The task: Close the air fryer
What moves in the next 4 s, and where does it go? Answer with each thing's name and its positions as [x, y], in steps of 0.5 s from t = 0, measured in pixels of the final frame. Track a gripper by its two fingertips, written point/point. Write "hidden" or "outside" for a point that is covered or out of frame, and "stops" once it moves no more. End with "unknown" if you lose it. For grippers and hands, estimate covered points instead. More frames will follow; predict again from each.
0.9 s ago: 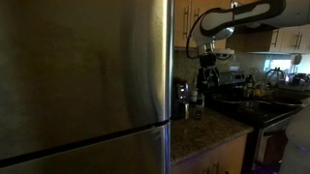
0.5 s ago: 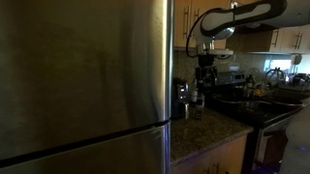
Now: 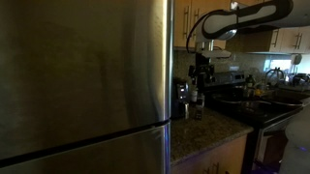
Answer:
gripper: [207, 83]/[194, 84] [205, 87]/[193, 89] [201, 101]/[188, 103] [200, 100]/[187, 101] [197, 98]/[183, 98] [196, 97]/[183, 97] [193, 100]/[183, 102] [193, 102]/[182, 103] [193, 107]/[182, 109]

